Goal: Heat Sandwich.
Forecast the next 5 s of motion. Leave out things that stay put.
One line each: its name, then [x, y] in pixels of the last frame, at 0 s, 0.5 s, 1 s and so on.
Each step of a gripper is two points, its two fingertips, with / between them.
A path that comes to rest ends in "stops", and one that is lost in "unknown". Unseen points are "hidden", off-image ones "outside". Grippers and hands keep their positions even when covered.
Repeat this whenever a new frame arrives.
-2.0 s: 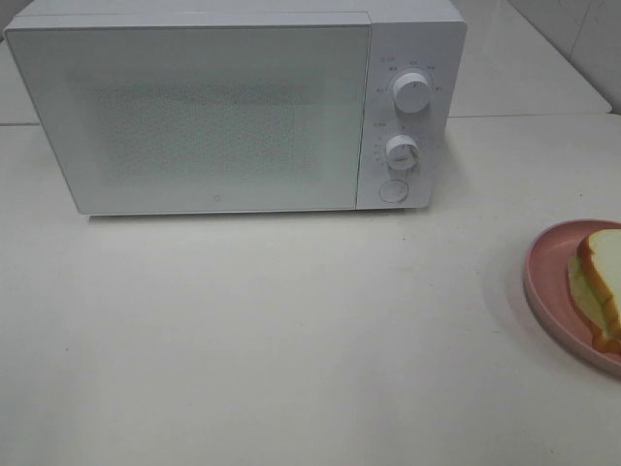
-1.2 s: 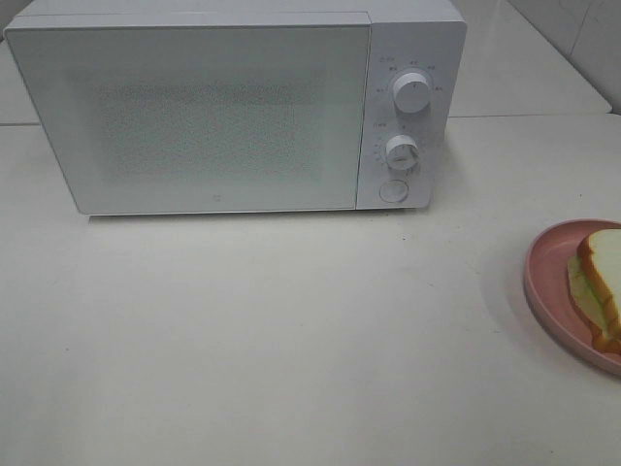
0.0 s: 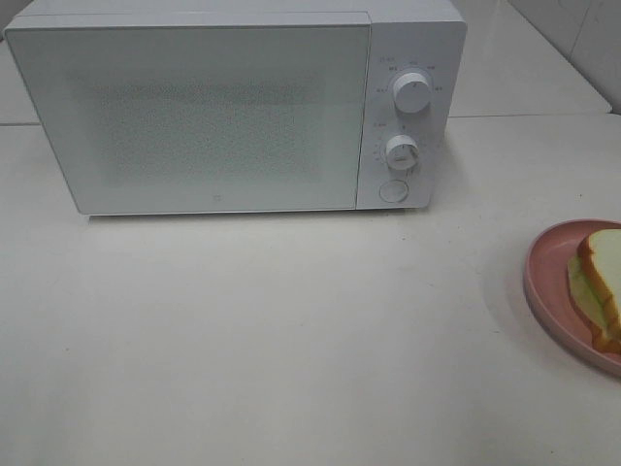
black robot gripper: outside outside [604, 103]/[609, 95] [583, 108]/[589, 100] [521, 137]/[528, 130] [442, 176]/[448, 170] [414, 207]/[420, 203] [419, 206]/[425, 199] [434, 238]/[436, 192] [449, 270]/[448, 185] [449, 261]/[443, 212]

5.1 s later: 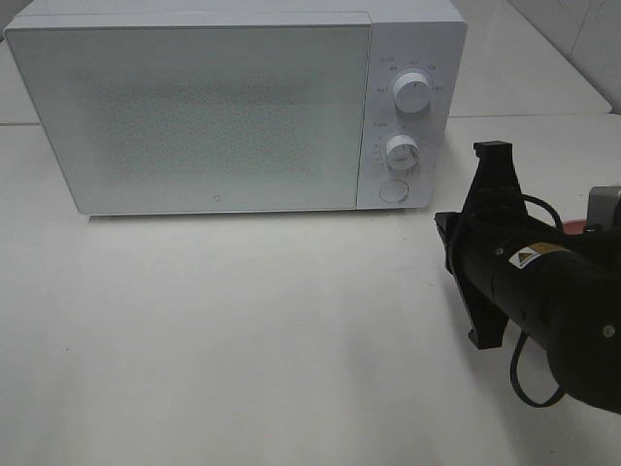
white microwave door: [202, 118] [202, 118] [202, 118] [202, 118] [202, 118] [199, 126] [191, 146] [182, 165] [143, 195] [103, 225] [95, 231]
black robot gripper: [449, 257]/[441, 219] [424, 237]/[420, 227] [408, 213]/[406, 206] [398, 198]/[397, 193] [394, 195]/[393, 189] [391, 193]/[390, 187] [390, 193]/[389, 187] [388, 193]/[387, 187] [391, 192]/[390, 186] [393, 191]/[392, 186] [394, 199]/[392, 193]

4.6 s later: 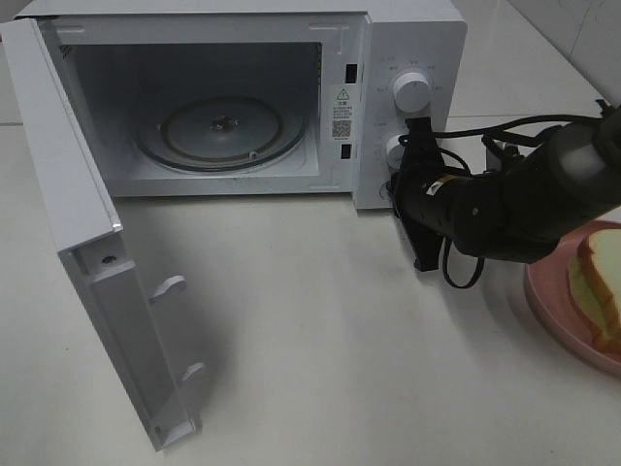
black robot gripper: [394, 191]/[393, 185] [393, 201]/[391, 195] [397, 214]/[395, 208] [419, 243]/[422, 239] [446, 277]/[462, 273] [465, 301]/[519, 283] [463, 280]/[551, 253] [481, 281]/[575, 257] [505, 289]/[597, 272] [493, 318]/[575, 298] [496, 331]/[562, 313]

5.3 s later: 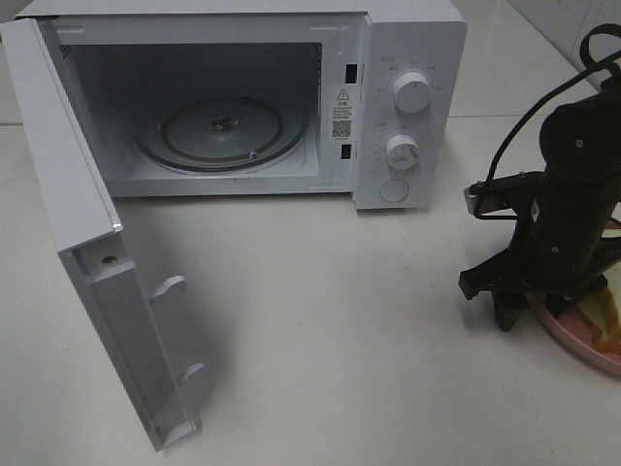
pink plate with sandwich: [617, 296] [619, 294] [619, 294] [619, 296] [619, 288] hidden hidden [613, 292] [575, 296] [534, 291] [495, 284]
black robot gripper: [506, 330]/[556, 317] [536, 324]/[547, 314] [548, 326]/[559, 315] [564, 337]/[574, 324] [564, 331]/[574, 318] [594, 342]/[603, 329] [602, 350]/[611, 336] [574, 352]/[582, 336] [545, 353]/[551, 338] [516, 348]/[520, 332] [495, 338]/[498, 322]

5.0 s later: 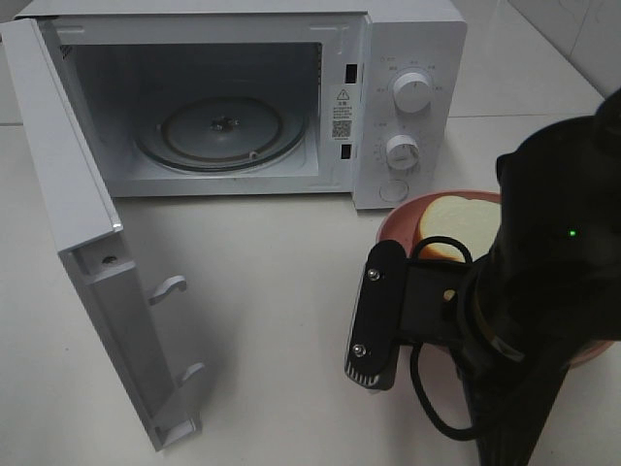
pink plate with sandwich: [495, 284] [437, 273] [393, 263] [363, 257] [342, 251] [324, 229] [307, 207] [284, 187] [255, 170] [226, 153] [217, 143]
black robot gripper: [495, 338]/[498, 322] [460, 323]/[463, 307] [433, 310]/[435, 294] [414, 297]/[417, 282] [401, 286]/[405, 271] [386, 262]/[390, 246] [372, 237]/[375, 222] [349, 214]/[353, 199] [315, 193]/[319, 178] [281, 172]/[284, 158] [264, 160]/[266, 147]

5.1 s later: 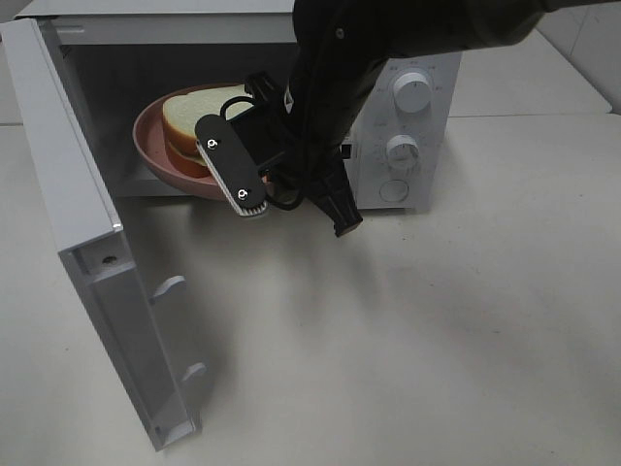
pink plate with sandwich: [215, 141] [217, 131] [219, 120] [225, 115] [231, 115] [231, 121] [231, 126] stops
black robot gripper: [260, 157]/[262, 145] [253, 150]/[254, 138] [246, 143]/[247, 131] [246, 140]/[247, 128] [248, 141]/[249, 129] [250, 157]/[247, 122] [252, 177]/[244, 108] [253, 177]/[244, 96] [265, 183]/[253, 98] [288, 198]/[279, 105] [311, 214]/[307, 113]

